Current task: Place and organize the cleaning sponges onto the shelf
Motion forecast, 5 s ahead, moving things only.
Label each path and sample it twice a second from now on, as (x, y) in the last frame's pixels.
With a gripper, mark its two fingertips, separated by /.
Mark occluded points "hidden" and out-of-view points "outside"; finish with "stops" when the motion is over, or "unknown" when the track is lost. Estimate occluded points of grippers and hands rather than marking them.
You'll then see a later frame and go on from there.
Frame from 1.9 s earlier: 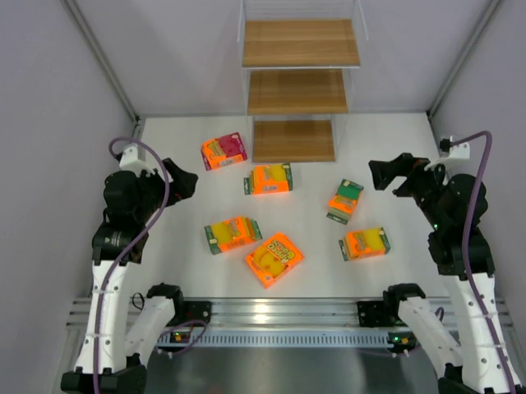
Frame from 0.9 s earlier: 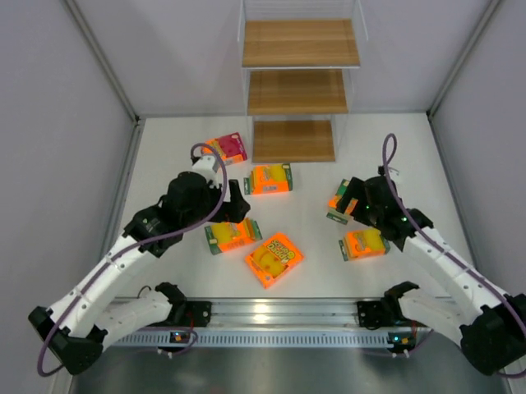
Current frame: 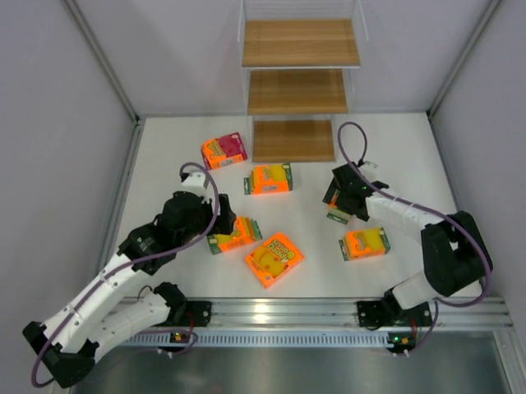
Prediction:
green sponge pack with orange band: (344, 201) (344, 201) (343, 200) (329, 183) (313, 155) (301, 111) (292, 62) (295, 30) (288, 22) (274, 26) (267, 31)
robot's left gripper: (205, 214)/(234, 216) (197, 215)/(226, 216) (193, 214)/(222, 215) (193, 214)/(222, 215) (187, 213)/(217, 212) (185, 212)/(215, 211) (185, 213)/(215, 211) (179, 215)/(209, 211) (177, 215)/(206, 211) stops
robot's right gripper: (331, 201)/(356, 213) (330, 200)/(352, 209) (331, 202)/(349, 208) (318, 190)/(337, 194) (301, 166)/(322, 166) (288, 125)/(312, 122) (282, 80)/(308, 74) (272, 48)/(298, 42) (269, 31)/(293, 28) (260, 36)/(283, 35) (253, 43)/(276, 42)

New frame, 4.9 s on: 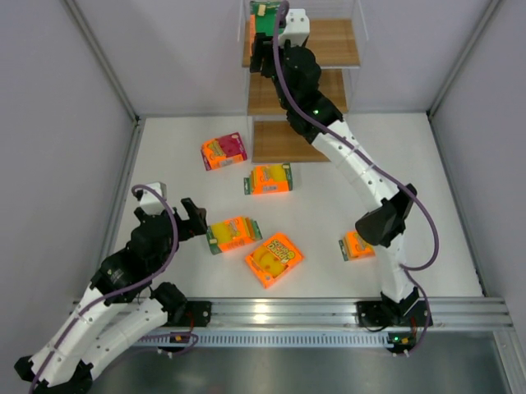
robot's right gripper: (253, 43)/(276, 42) (254, 43)/(277, 42) (255, 44)/(280, 41) (249, 50)/(282, 47) (253, 36)/(289, 31) (320, 78)/(359, 81) (356, 215)/(380, 237) (364, 226)/(376, 253) (354, 225)/(366, 251) (355, 218)/(368, 244) (357, 227)/(369, 254)

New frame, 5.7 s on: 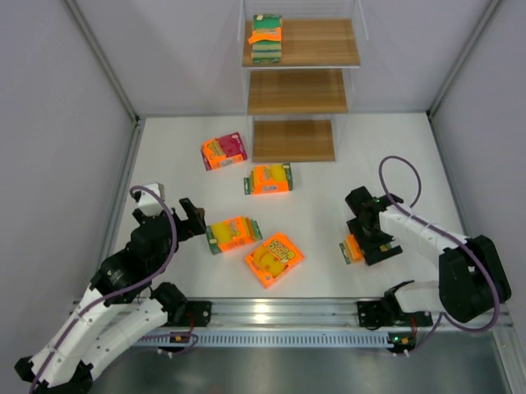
yellow sponge pack with orange band: (365, 245) (364, 245) (363, 232) (351, 160) (337, 76) (331, 28) (332, 25) (325, 31) (324, 35) (328, 38) (345, 84)
robot's right gripper: (354, 237)/(367, 262) (353, 239)/(366, 260) (353, 232)/(367, 247) (332, 161)/(355, 167) (328, 57)/(357, 53) (313, 32)/(341, 26) (312, 29)/(338, 25) (306, 35)/(334, 31) (302, 40)/(336, 35) (305, 36)/(333, 33) (321, 95)/(347, 93)

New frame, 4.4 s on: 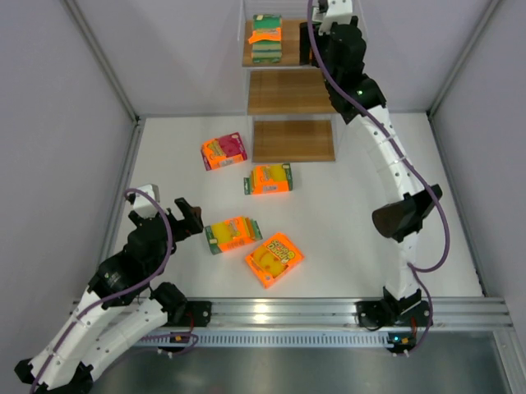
yellow sponge pack with orange band: (325, 34) (345, 62) (343, 230) (328, 225) (328, 225) (327, 211) (319, 154) (309, 61) (319, 29) (321, 25) (320, 30)
robot's right gripper: (306, 38)/(333, 34) (318, 73)/(344, 71) (328, 245)/(350, 244) (314, 232)/(340, 231) (314, 235)/(341, 234) (322, 233)/(338, 233) (306, 141)/(326, 140) (301, 58)/(323, 55) (311, 50)/(332, 49) (309, 44)/(330, 44) (306, 43)/(340, 45)

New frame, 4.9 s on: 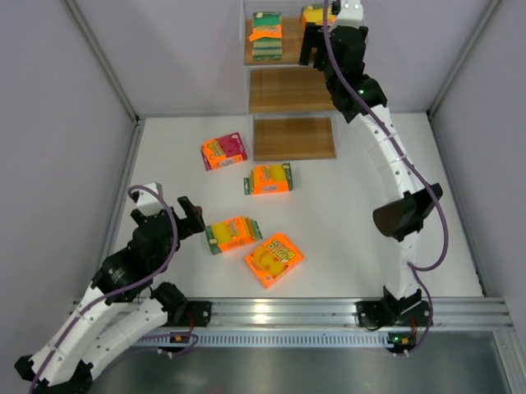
yellow sponge pack with orange band: (233, 234) (233, 234) (233, 234) (233, 234) (233, 234) (233, 234) (233, 234) (233, 234) (233, 234) (235, 226) (245, 188)
robot's left gripper: (170, 216)/(199, 208) (170, 216)/(199, 208) (169, 216)/(199, 208) (169, 216)/(198, 208) (177, 216)/(208, 211) (217, 211)/(241, 226) (226, 219)/(237, 243) (226, 216)/(237, 239) (227, 222)/(238, 243) (232, 220)/(244, 233) (228, 174)/(250, 177)
robot's right gripper: (307, 43)/(340, 45) (306, 44)/(340, 44) (315, 41)/(340, 43) (312, 40)/(346, 42) (320, 65)/(359, 64) (309, 223)/(332, 211) (297, 221)/(316, 207) (297, 220)/(316, 206) (298, 220)/(318, 207) (305, 211)/(329, 203) (303, 189)/(326, 186)

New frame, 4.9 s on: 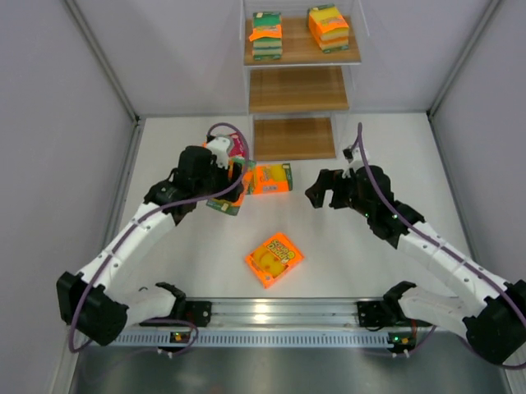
yellow sponge pack with orange band: (231, 186) (282, 191) (294, 203) (296, 207) (298, 209) (299, 210) (298, 210) (291, 178) (291, 129) (295, 99) (287, 92)
robot's left gripper: (222, 181)/(243, 188) (271, 188)/(291, 198) (290, 198)/(302, 218) (287, 200)/(297, 223) (288, 201)/(297, 224) (290, 203)/(299, 225) (288, 204)/(298, 226) (254, 173)/(280, 190) (178, 175)/(208, 170) (173, 184)/(204, 180) (172, 187)/(203, 183)
robot's right gripper: (307, 191)/(332, 188) (307, 171)/(331, 168) (311, 193)/(328, 180) (305, 190)/(319, 185) (309, 195)/(319, 192) (306, 198)/(315, 196) (311, 198)/(311, 198) (312, 176)/(312, 176) (325, 130)/(325, 130) (313, 114)/(313, 114) (296, 107)/(296, 107)

